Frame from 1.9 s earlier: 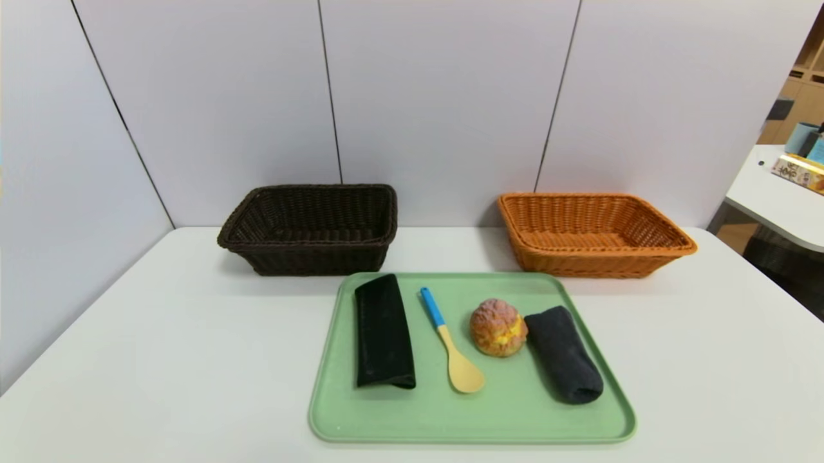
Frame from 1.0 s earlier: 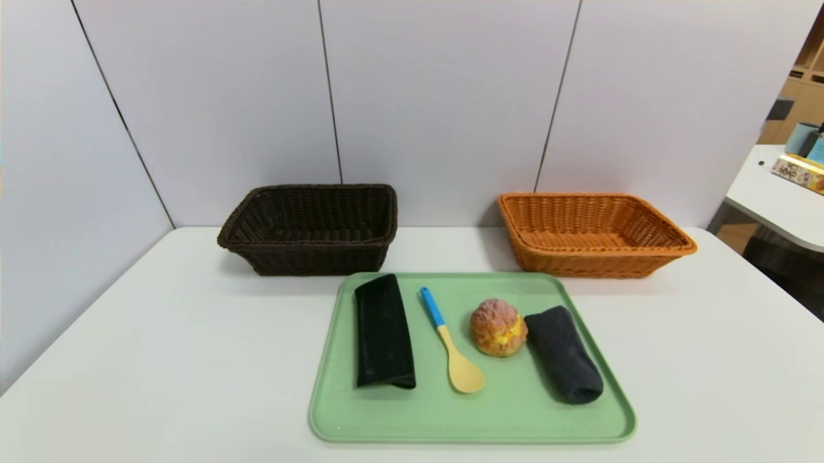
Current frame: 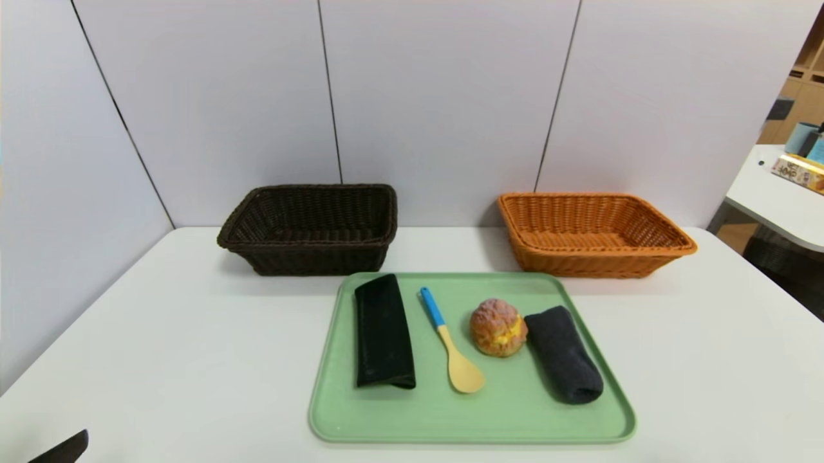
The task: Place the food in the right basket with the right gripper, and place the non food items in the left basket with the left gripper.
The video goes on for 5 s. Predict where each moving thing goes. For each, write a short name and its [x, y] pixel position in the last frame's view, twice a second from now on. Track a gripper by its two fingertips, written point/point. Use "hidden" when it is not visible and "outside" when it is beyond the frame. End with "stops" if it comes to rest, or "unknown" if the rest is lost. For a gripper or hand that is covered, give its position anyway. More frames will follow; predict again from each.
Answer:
robot's left gripper: outside/[78, 439] [62, 369]/[145, 376] [136, 322]/[208, 320] [210, 308]/[283, 298] [255, 303]/[328, 292] [292, 308]/[366, 298] [318, 312]/[391, 303] [345, 316]/[415, 311] [352, 328]/[418, 325] [358, 334]/[410, 332] [368, 335]/[396, 335]
robot's right gripper: outside [756, 361]/outside [696, 321]/[764, 306] [628, 303]/[690, 293] [607, 282]/[662, 272] [634, 257]/[682, 244] [658, 235]/[700, 224] [655, 238]/[695, 224] [649, 242]/[689, 227] [651, 247]/[691, 231] [658, 249]/[696, 232]

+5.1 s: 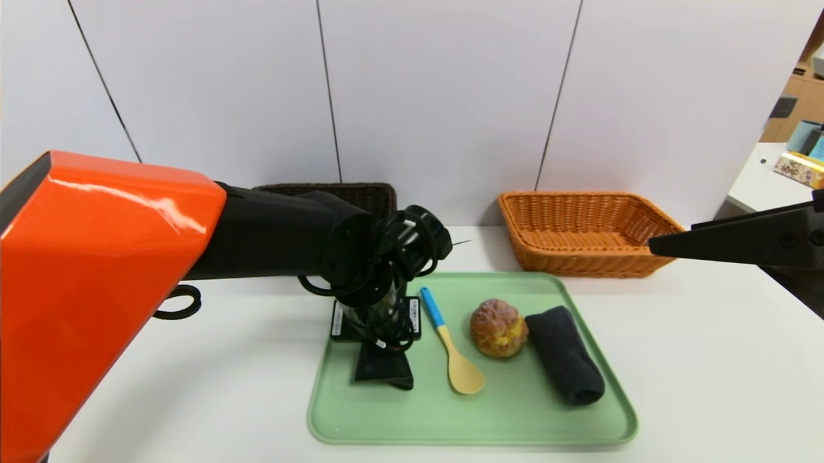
black glasses case: [384, 332] [380, 324] [363, 320] [325, 270] [287, 220] [280, 186] [287, 183] [294, 199] [301, 215] [305, 226] [305, 226]
robot's left gripper: [367, 335]/[396, 335] [363, 329]/[390, 328] [347, 323]/[376, 323] [325, 287]/[354, 291] [281, 221]/[306, 231] [272, 185]/[289, 197] [281, 179]/[293, 193] [289, 193]/[297, 209] [286, 188]/[302, 217] [286, 163]/[319, 188] [324, 202]/[381, 206]
robot's right gripper: [659, 249]/[696, 232] [663, 247]/[700, 231] [662, 247]/[699, 230] [660, 246]/[697, 230] [662, 245]/[699, 229] [661, 251]/[698, 233] [667, 266]/[704, 246] [666, 275]/[704, 254] [666, 276]/[703, 254] [665, 276]/[703, 255] [659, 285]/[698, 263]

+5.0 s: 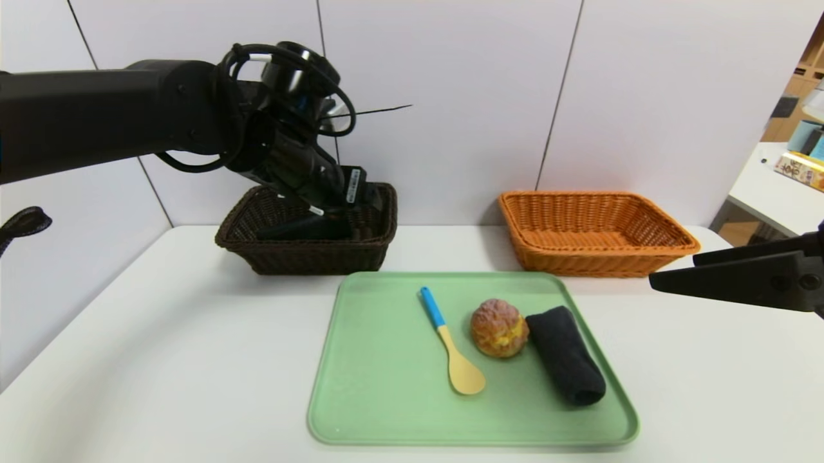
yellow spoon with blue handle: [451, 345] [451, 345] [451, 345] [451, 345] [451, 345] [451, 345] [451, 345] [447, 345] [438, 345] [426, 343] [369, 292]
robot's left gripper: [324, 202]/[381, 206] [355, 267]/[423, 258] [375, 306]/[442, 300] [379, 316]/[443, 316] [387, 317]/[451, 317] [394, 320]/[457, 322] [396, 324]/[458, 325] [406, 327]/[451, 328] [427, 331]/[432, 331] [424, 327]/[429, 327] [381, 264]/[386, 265]
robot's right gripper: [659, 285]/[698, 263] [657, 301]/[698, 277] [658, 305]/[698, 281] [657, 308]/[698, 284] [657, 309]/[697, 285] [657, 310]/[696, 285] [656, 311]/[696, 286] [657, 311]/[696, 286] [659, 310]/[698, 285] stops

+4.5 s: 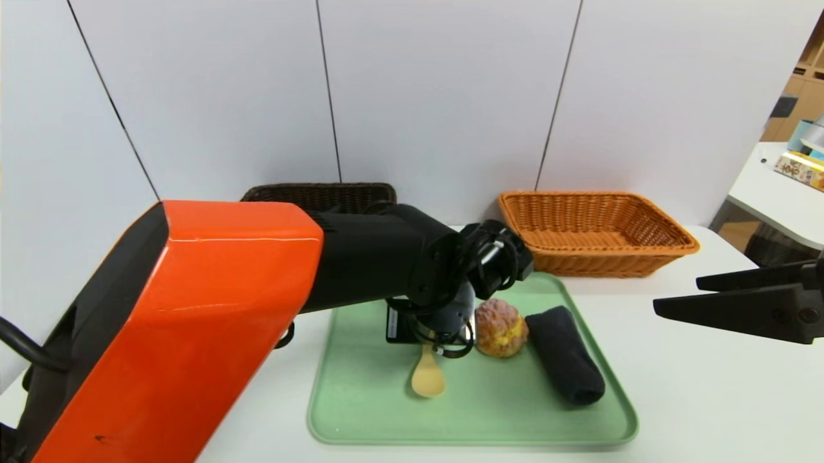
yellow spoon with blue handle: [430, 346] [373, 296] [315, 246] [281, 201] [295, 186] [306, 205] [318, 240] stops
robot's left gripper: [425, 328]/[430, 328] [386, 270]/[391, 270] [314, 207]/[319, 209] [302, 190]/[305, 193] [313, 179]/[315, 183] [321, 200]/[322, 203] [318, 191]/[329, 217] [326, 171]/[353, 203] [333, 206]/[385, 224] [341, 225]/[405, 242] [348, 207]/[416, 244]
robot's right gripper: [663, 310]/[701, 285] [664, 310]/[702, 285] [664, 311]/[701, 285] [669, 312]/[705, 286] [665, 324]/[703, 296] [651, 320]/[690, 295] [649, 320]/[689, 296] [650, 317]/[691, 294] [633, 302]/[676, 282] [583, 302]/[628, 280] [524, 317]/[568, 292]

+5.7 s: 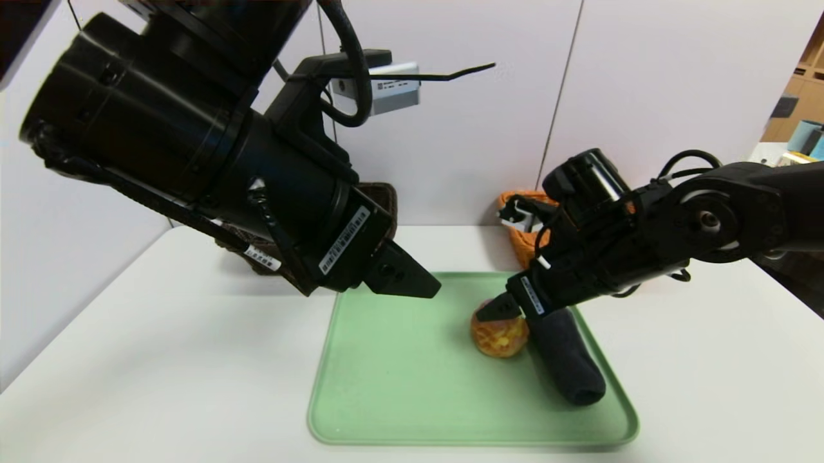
cream puff: [498, 328] [498, 328] [501, 327] [501, 313] [506, 271] [530, 212] [585, 170] [628, 166] [635, 180] [616, 207] [584, 238]
robot's left gripper: [373, 228]/[437, 284] [380, 229]/[445, 285] [383, 232]/[446, 287] [383, 231]/[447, 286] [382, 231]/[446, 286] [381, 230]/[445, 286] [381, 230]/[445, 286] [396, 227]/[458, 281] [427, 236]/[485, 294] [430, 241]/[487, 298] [429, 242]/[486, 300]
robot's right gripper: [484, 319]/[527, 294] [477, 332]/[518, 307] [491, 334]/[513, 317] [491, 321]/[511, 308] [493, 276]/[515, 265] [516, 207]/[540, 200] [573, 159]/[598, 158] [625, 169]/[650, 170] [625, 179]/[650, 180] [603, 196]/[641, 198] [600, 196]/[644, 200]

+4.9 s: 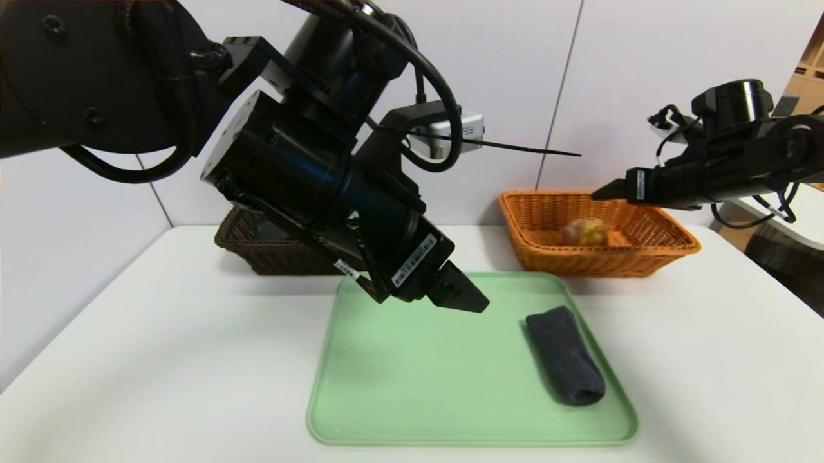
cream puff: [586, 238] [571, 237] [566, 237] [566, 237] hidden hidden [566, 237] stops
robot's left gripper: [429, 243]/[486, 300] [422, 242]/[479, 297] [431, 235]/[490, 288] [453, 269]/[529, 316] [469, 303]/[552, 334] [477, 330]/[560, 351] [495, 332]/[578, 350] [508, 345]/[590, 366] [525, 340]/[610, 359] [545, 336]/[631, 357] [543, 348]/[623, 371]
robot's right gripper: [599, 198]/[643, 202] [620, 175]/[670, 181] [654, 164]/[708, 174] [680, 180]/[738, 192] [694, 201]/[755, 212] [711, 214]/[773, 226] [728, 216]/[792, 228] [735, 229]/[800, 239] [740, 233]/[806, 242] [739, 236]/[804, 245] [741, 244]/[805, 252]

